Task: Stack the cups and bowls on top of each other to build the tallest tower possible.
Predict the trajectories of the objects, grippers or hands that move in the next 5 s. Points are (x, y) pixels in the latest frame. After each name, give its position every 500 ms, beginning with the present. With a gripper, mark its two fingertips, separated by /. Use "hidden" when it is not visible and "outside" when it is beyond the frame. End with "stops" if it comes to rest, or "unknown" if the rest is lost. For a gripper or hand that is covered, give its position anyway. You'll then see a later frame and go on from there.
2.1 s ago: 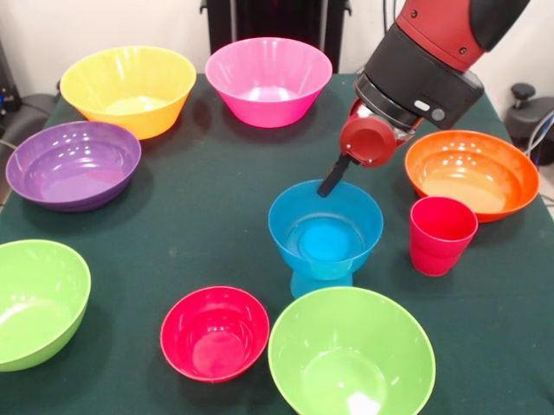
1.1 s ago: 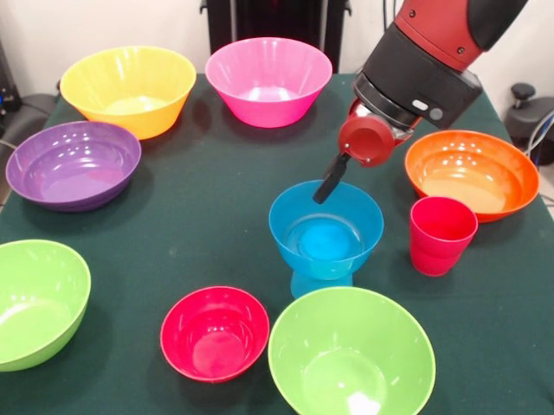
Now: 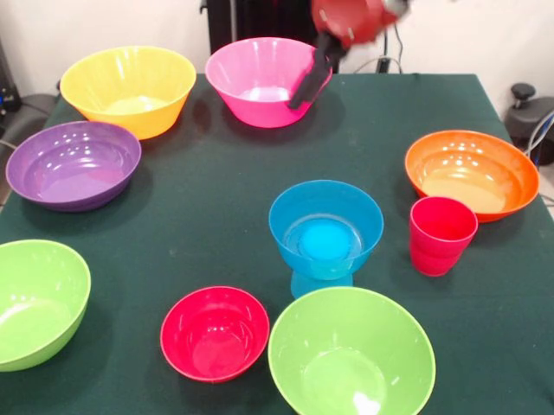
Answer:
gripper: (289, 101)/(301, 96) outside outside outside outside (235, 26)/(254, 21) (267, 118)/(278, 102) (301, 180)/(307, 156) (365, 156)/(366, 132) (453, 71)/(446, 52) (523, 91)/(511, 74)

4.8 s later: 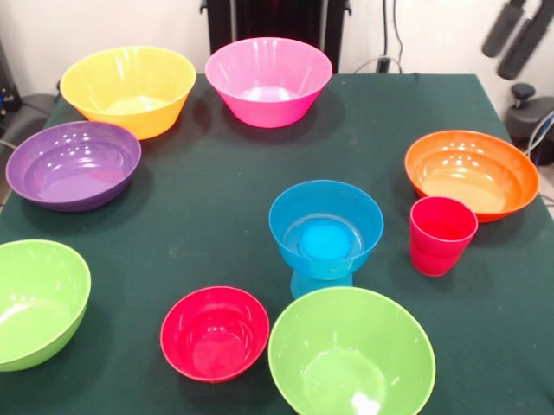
gripper: (503, 66)/(491, 50) (515, 135)/(505, 114) (505, 177)/(495, 155) (497, 181)/(487, 161) (474, 196)/(466, 176) (465, 211)/(456, 190) (441, 227)/(434, 206) (428, 233)/(422, 211) (418, 247)/(413, 224) (413, 274)/(407, 249) (434, 281)/(426, 255)

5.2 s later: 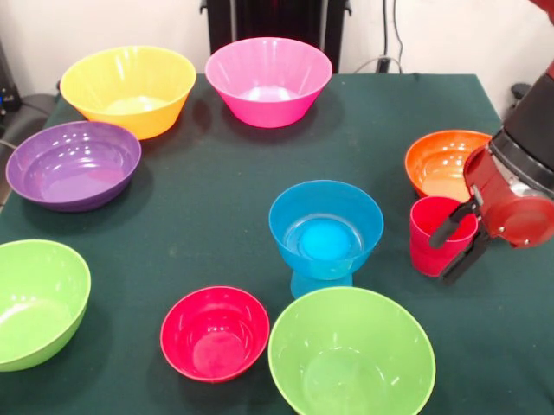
gripper: (442, 274)/(434, 248) (480, 241)/(469, 216) (541, 199)/(523, 177) (541, 198)/(526, 177) (517, 201)/(506, 180) (485, 211)/(477, 191) (474, 223)/(466, 204) (459, 233)/(452, 213) (456, 247)/(450, 227) (449, 258)/(442, 238) (450, 260)/(443, 240)

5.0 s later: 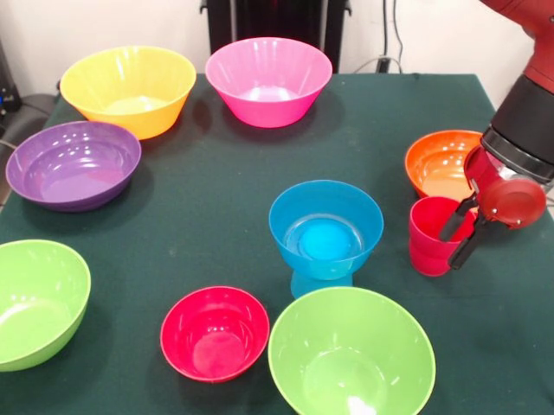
red plastic cup: (441, 235) (439, 236) (437, 238) (452, 241) (474, 243) (459, 224) (400, 192) (350, 153) (360, 103) (394, 54) (347, 42)
gripper: (450, 260)/(443, 240) (453, 263)/(446, 243) (458, 269)/(452, 248) (464, 265)/(461, 257) (482, 253)/(482, 253) (473, 234)/(473, 234) (400, 199)/(400, 199) (328, 157)/(328, 157) (340, 100)/(340, 100) (383, 25)/(383, 25) (318, 8)/(318, 8)

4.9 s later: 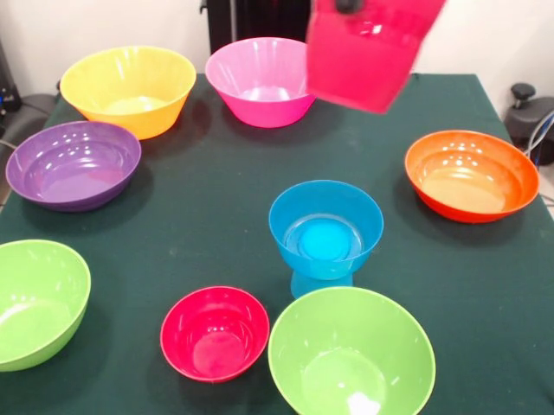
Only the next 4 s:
red plastic cup: (370, 35) (254, 73) (199, 121) (213, 150) (231, 163) (263, 187) (291, 209) (315, 218) (354, 219)
gripper: (343, 2)/(343, 2) (213, 53)/(213, 53) (143, 109)/(143, 109) (175, 145)/(175, 145) (190, 154)/(190, 154) (225, 175)/(225, 175) (253, 200)/(253, 200) (280, 213)/(280, 213) (327, 223)/(327, 223)

